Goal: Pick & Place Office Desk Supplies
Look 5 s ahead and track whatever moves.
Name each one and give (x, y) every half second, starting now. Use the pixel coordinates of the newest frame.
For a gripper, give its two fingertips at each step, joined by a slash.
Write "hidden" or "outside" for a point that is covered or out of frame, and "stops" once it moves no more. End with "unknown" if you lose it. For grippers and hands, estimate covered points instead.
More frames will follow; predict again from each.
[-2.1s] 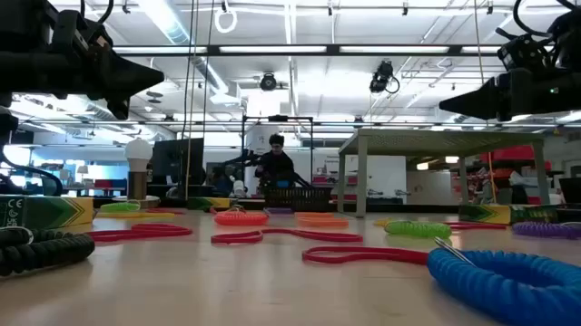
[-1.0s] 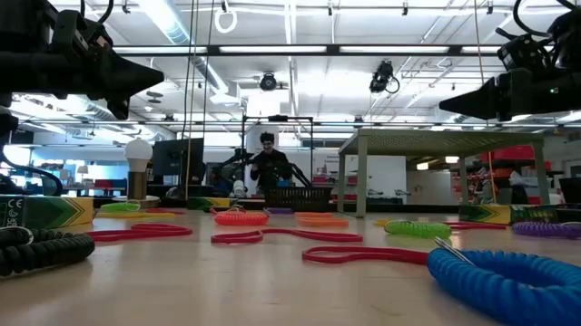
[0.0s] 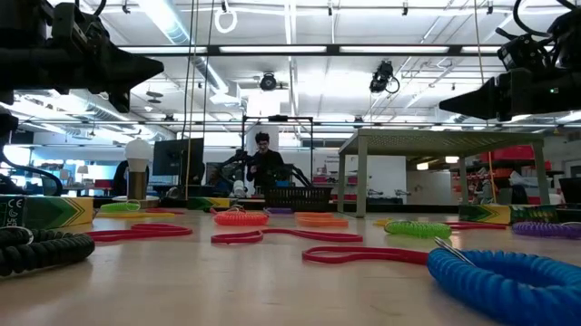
black plastic basket: hidden hidden hidden hidden hidden hidden (562, 197) (532, 194) (532, 194) (531, 184) (502, 123)
purple spiral wrist coil: (547, 230) (547, 230) (547, 230) (547, 230) (547, 230) (547, 230) (538, 229) (498, 227) stops
robot's left gripper: (164, 70)/(164, 69) (165, 84)/(164, 82) stops
robot's right gripper: (439, 108)/(439, 108) (442, 70)/(442, 72) (450, 15)/(450, 15) (494, 100)/(494, 100) outside outside (542, 194)/(545, 194) (484, 159)/(502, 170) outside outside (539, 64)/(537, 65)

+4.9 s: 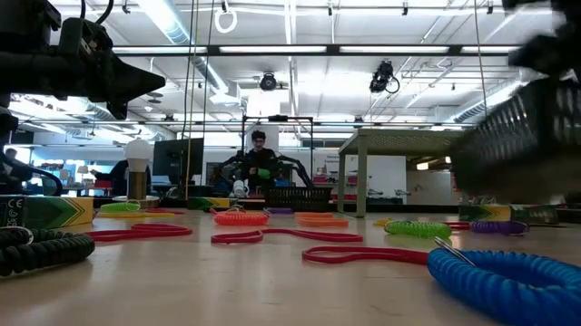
black plastic basket: (527, 145) (405, 34) (445, 95) (464, 122) (467, 123) (469, 124) stops
robot's right gripper: outside (416, 30)/(415, 30) (462, 94)/(461, 94) (480, 123)/(480, 123) (485, 125)/(484, 125) (487, 125)/(483, 125) (484, 95)/(483, 94) (481, 112)/(482, 112) (503, 112)/(503, 112) (506, 116)/(507, 116) (509, 115)/(509, 115)

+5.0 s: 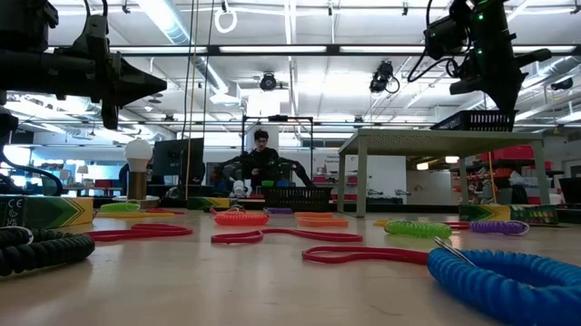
black plastic basket: (298, 199) (298, 199) (298, 199) (298, 199) (298, 199) (297, 199) (279, 172) (281, 109) (329, 144) (350, 194) (346, 195)
robot's left gripper: (167, 87)/(167, 86) (168, 87)/(168, 85) (189, 96)/(189, 95) (236, 132)/(238, 131) (256, 174)/(267, 169) (259, 191)/(268, 187) (251, 158)/(252, 158) (246, 86)/(246, 85) (290, 125)/(290, 124) (307, 157)/(307, 153) (278, 113)/(277, 107)
robot's right gripper: (509, 115)/(509, 115) (469, 87)/(469, 87) (393, 63)/(394, 64) (381, 53)/(381, 54) (381, 54)/(381, 54) (380, 52)/(381, 53) (380, 52)/(381, 53) (380, 52)/(381, 53) (380, 52)/(381, 53) (380, 52)/(380, 52) (375, 56)/(375, 57)

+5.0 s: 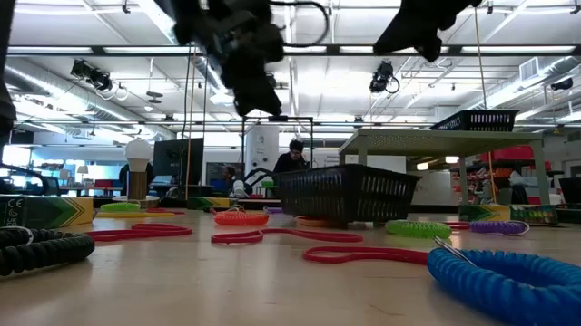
black plastic basket: (346, 195) (346, 196) (346, 196) (342, 178) (350, 55) (378, 61) (409, 106) (420, 117) (422, 121) stops
robot's left gripper: (278, 113)/(277, 107) (231, 118)/(231, 117) (231, 111)/(232, 110) (231, 113)/(231, 112) (231, 113)/(231, 112) (232, 115)/(232, 114) stops
robot's right gripper: (375, 56)/(375, 57) (398, 132)/(388, 137) (401, 185)/(392, 184) (385, 177)/(383, 176) (364, 6)/(363, 7) (408, 58)/(408, 58) (429, 97)/(429, 97) (438, 106)/(437, 106) (442, 108)/(440, 107) (417, 91)/(418, 91) (419, 124)/(419, 124)

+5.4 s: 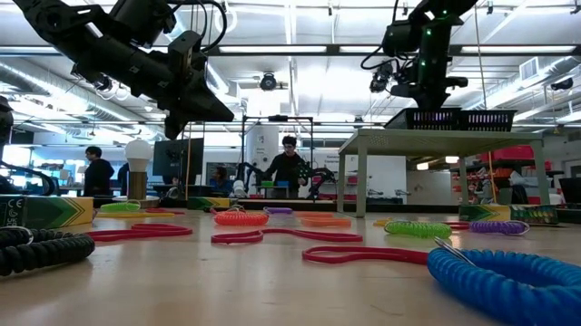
black plastic basket: hidden hidden hidden hidden hidden hidden hidden hidden hidden (327, 149) (334, 187)
robot's left gripper: (233, 118)/(233, 118) (233, 118)/(233, 118) (233, 118)/(233, 118) (237, 104)/(238, 104) (219, 95)/(219, 94) (37, 90)/(36, 80) outside outside (75, 42)/(76, 39) (266, 126)/(268, 124) (296, 173)/(301, 167)
robot's right gripper: (425, 125)/(426, 125) (429, 124)/(429, 124) (430, 124)/(430, 124) (430, 104)/(430, 104) (364, 33)/(365, 33) (332, 24)/(332, 24) (332, 23)/(332, 23) (332, 24)/(332, 25) (342, 8)/(342, 8) (351, 0)/(351, 1) (353, 5)/(353, 5)

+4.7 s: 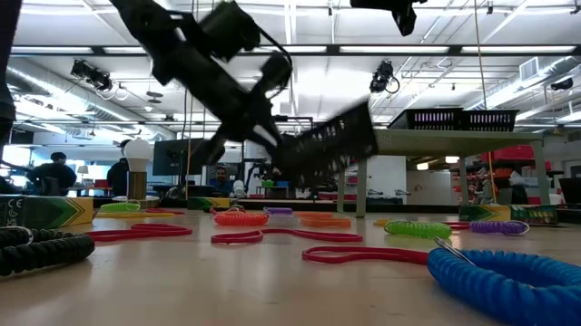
black plastic basket: (327, 149) (340, 198) (358, 194) (358, 194) (358, 194) (346, 166) (334, 123) (346, 117) (357, 114) (366, 120) (370, 124)
robot's left gripper: (287, 156)/(288, 154) (291, 172)/(302, 160) (284, 118)/(285, 115) (238, 135)/(238, 134) (236, 116)/(235, 116) (232, 123)/(232, 122) (239, 121)/(239, 120) stops
robot's right gripper: (352, 3)/(352, 4) (353, 5)/(353, 7) (373, 17)/(373, 17) (367, 99)/(368, 104) (358, 168)/(359, 168) (363, 184)/(363, 183) (324, 31)/(324, 31) (347, 76)/(347, 76) (367, 107)/(366, 107) (375, 110)/(374, 110) (384, 110)/(382, 109)

